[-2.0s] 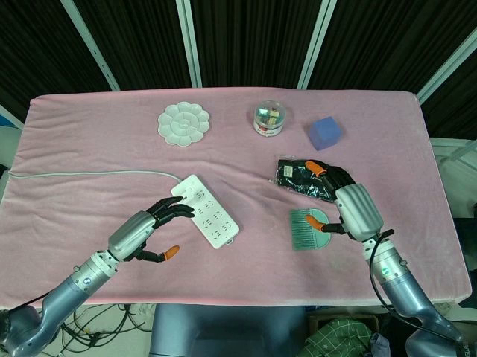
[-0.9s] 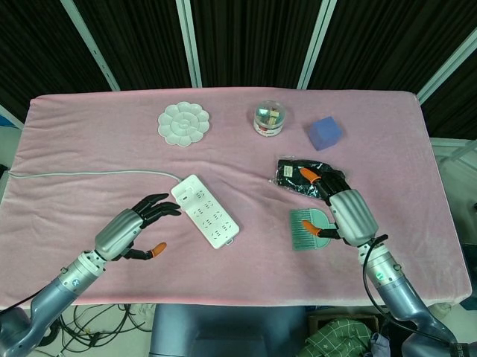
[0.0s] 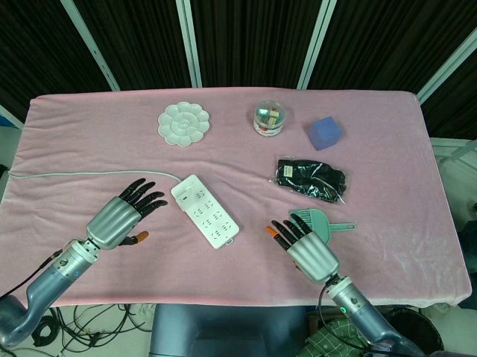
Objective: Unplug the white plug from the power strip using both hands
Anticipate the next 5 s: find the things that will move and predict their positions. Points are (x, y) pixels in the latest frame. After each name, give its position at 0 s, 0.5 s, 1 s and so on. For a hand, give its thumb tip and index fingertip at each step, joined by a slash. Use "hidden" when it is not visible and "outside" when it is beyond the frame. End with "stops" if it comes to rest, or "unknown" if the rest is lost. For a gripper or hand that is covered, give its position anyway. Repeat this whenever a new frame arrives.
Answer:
left robot hand: (148, 233)/(168, 202) (149, 230)/(173, 199) (152, 228)/(174, 197) (161, 227)/(183, 196) (171, 226)/(194, 197) (176, 223)/(200, 195) (179, 218)/(203, 192) (184, 215)/(205, 191) (183, 212)/(202, 190) stops
right robot hand: (295, 263)/(266, 228) (261, 266)/(233, 234) (241, 258)/(216, 228) (231, 260)/(207, 230) (228, 262)/(205, 235) (228, 262)/(204, 235) (229, 261)/(206, 233) (231, 259)/(208, 231) (234, 258)/(211, 230) stops

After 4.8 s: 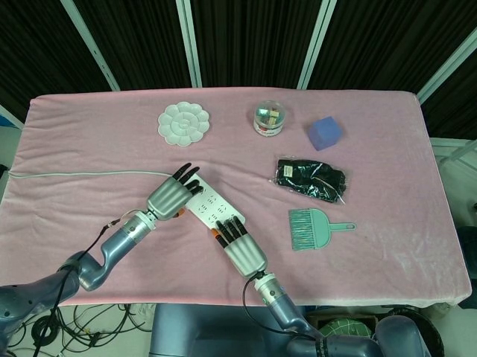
white plug: (190, 196) (191, 197) (192, 197) (192, 197) (193, 197) (193, 197) (195, 194) (197, 191) (197, 191) (196, 190) (182, 190)
left robot hand: (184, 210)/(203, 189) (186, 210)/(203, 190) (187, 209)/(204, 191) (188, 210)/(204, 191) (189, 209)/(204, 191) (189, 208)/(203, 192) (191, 205)/(205, 187) (192, 204)/(206, 184) (193, 204)/(205, 183) (195, 202)/(206, 179) (180, 203)/(191, 179)
right robot hand: (235, 257)/(212, 229) (236, 257)/(213, 229) (237, 257)/(214, 229) (238, 257)/(215, 229) (238, 257)/(215, 228) (239, 256)/(216, 228) (240, 256)/(217, 228) (241, 256)/(217, 228) (241, 256)/(218, 228) (241, 256)/(218, 228) (243, 242)/(226, 217)

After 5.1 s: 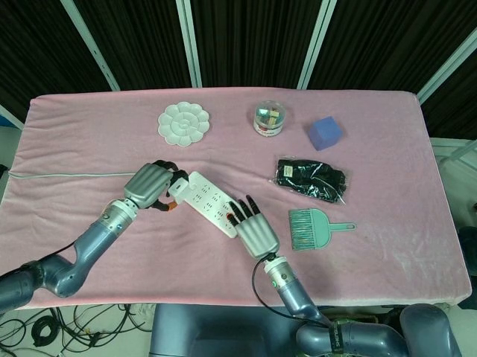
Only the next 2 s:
white plug: (180, 190) (141, 213) (141, 225) (153, 248) (153, 248)
left robot hand: (177, 203)/(188, 179) (140, 225)/(150, 205) (137, 241)/(148, 213) (121, 239)/(133, 195) (73, 269)/(72, 220)
right robot hand: (243, 239)/(228, 215) (290, 211)/(276, 180) (347, 201)/(338, 170) (385, 216)/(383, 176) (393, 258)/(394, 219)

